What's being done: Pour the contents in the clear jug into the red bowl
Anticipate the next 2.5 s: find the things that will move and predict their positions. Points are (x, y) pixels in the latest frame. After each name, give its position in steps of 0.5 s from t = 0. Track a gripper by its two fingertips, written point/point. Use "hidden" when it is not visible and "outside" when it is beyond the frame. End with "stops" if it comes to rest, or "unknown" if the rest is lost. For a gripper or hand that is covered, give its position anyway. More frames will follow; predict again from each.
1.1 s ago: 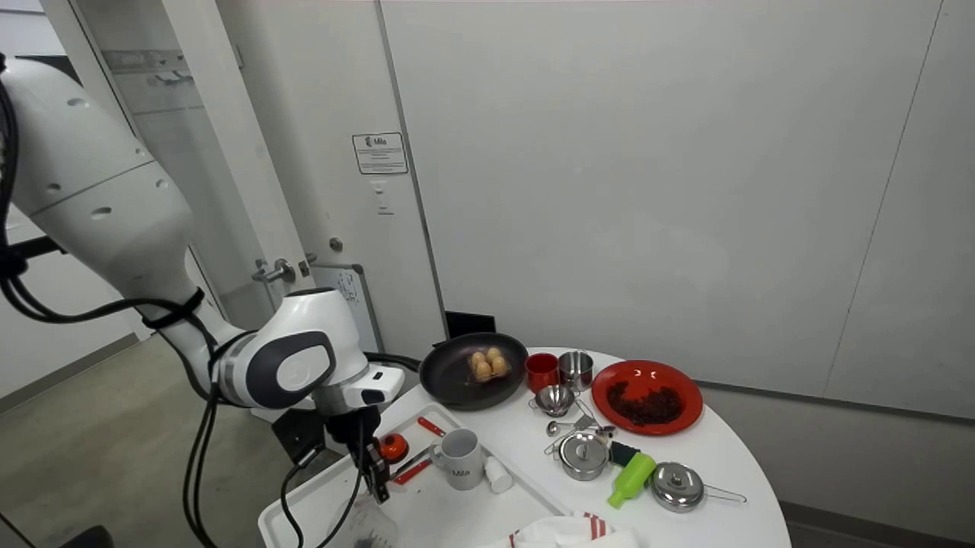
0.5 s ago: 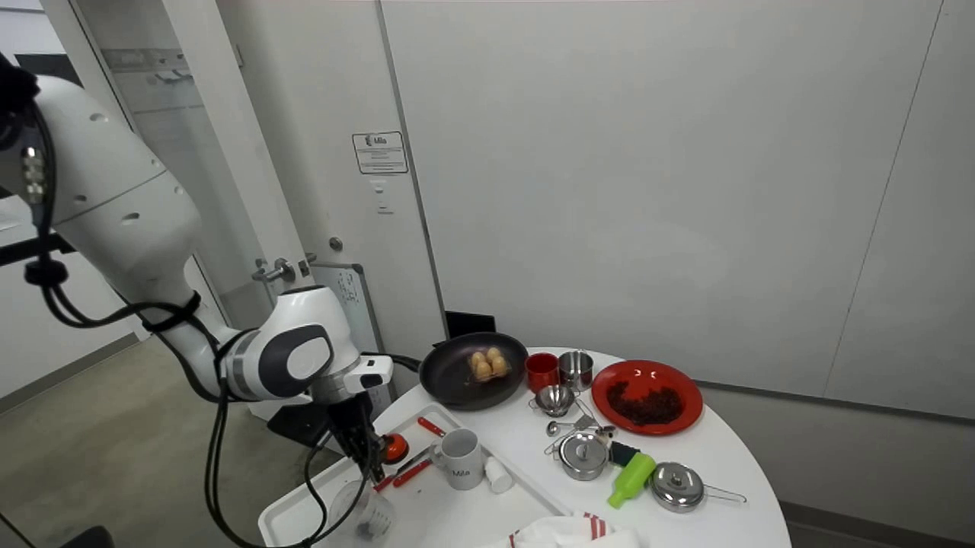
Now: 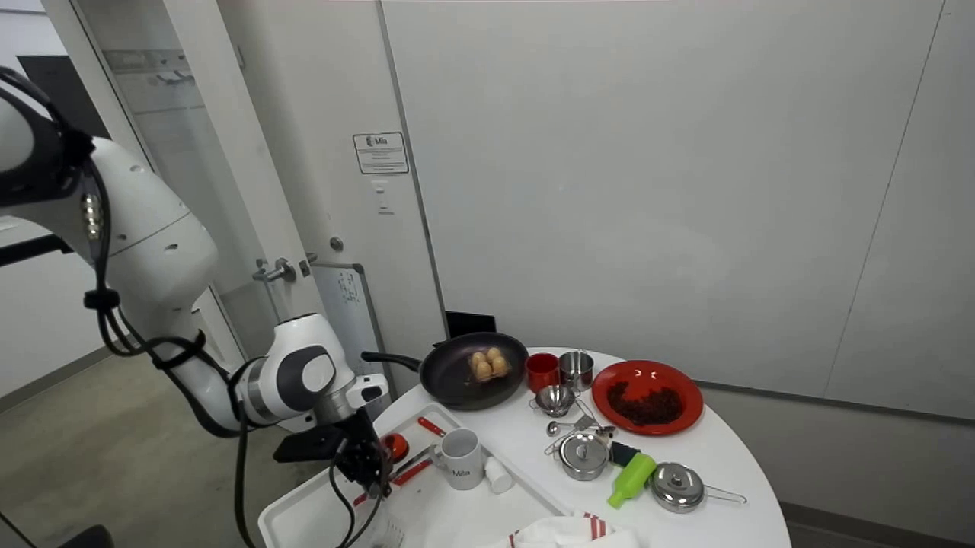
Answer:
clear plastic jug: (370, 525) (373, 532) (373, 534) (373, 536) (387, 527) (438, 433)
gripper: (388, 497)/(377, 497) (387, 503)/(376, 505) (383, 513)/(371, 518) (381, 521)/(364, 528) (410, 491)/(374, 509) (454, 428)/(426, 446)

